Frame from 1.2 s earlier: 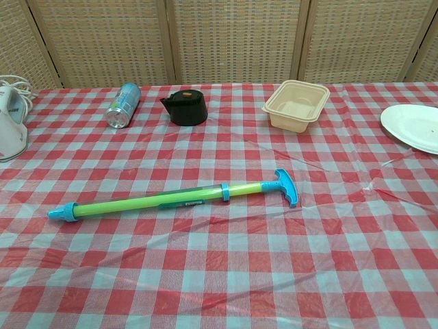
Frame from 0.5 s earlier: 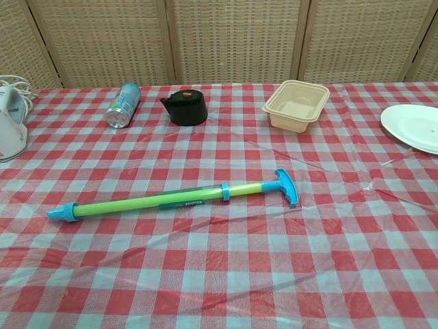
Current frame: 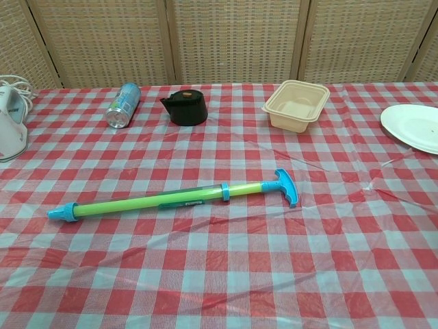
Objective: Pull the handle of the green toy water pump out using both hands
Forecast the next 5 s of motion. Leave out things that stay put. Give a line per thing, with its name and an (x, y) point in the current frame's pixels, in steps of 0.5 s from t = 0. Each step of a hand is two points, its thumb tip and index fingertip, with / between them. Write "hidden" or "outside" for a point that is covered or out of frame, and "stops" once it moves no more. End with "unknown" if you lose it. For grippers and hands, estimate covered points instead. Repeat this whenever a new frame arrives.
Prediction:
green and blue toy water pump: (173, 199) (173, 199) (173, 199) (173, 199) (173, 199) (176, 197) (187, 194) (194, 188) (203, 158) (206, 133) (200, 121)
right robot hand: outside outside (310, 197)/(289, 160) (273, 195)/(260, 169) (259, 197)/(249, 177) (261, 200)/(252, 181) (265, 203)/(261, 186) (270, 193)/(273, 179) (279, 167)/(283, 152) (283, 144)/(286, 129) (279, 134)/(283, 118)

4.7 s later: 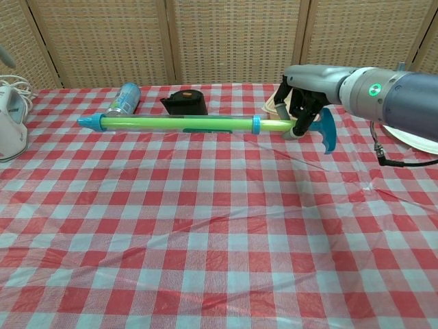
green and blue toy water pump: (207, 124) (196, 119) (199, 111) (199, 108) (203, 107) (208, 110) (207, 115) (206, 113) (206, 109) (208, 107) (212, 110)
left robot hand: (0, 98)/(14, 66) (55, 102)/(72, 73) (78, 112)/(97, 84) (87, 115)/(103, 89) (93, 113)/(104, 95) (91, 117)/(100, 98) (68, 132)/(76, 114) (49, 134)/(57, 117) (35, 133)/(44, 116) (28, 133)/(37, 115) (31, 133)/(39, 115)
right robot hand: (283, 136)/(287, 121) (276, 132)/(281, 116) (278, 126)/(283, 110) (278, 125)/(283, 108) (282, 125)/(287, 107) (289, 126)/(295, 109) (311, 124)/(317, 108) (328, 119)/(334, 103) (344, 113)/(350, 97) (357, 111)/(362, 95) (364, 115)/(370, 97)

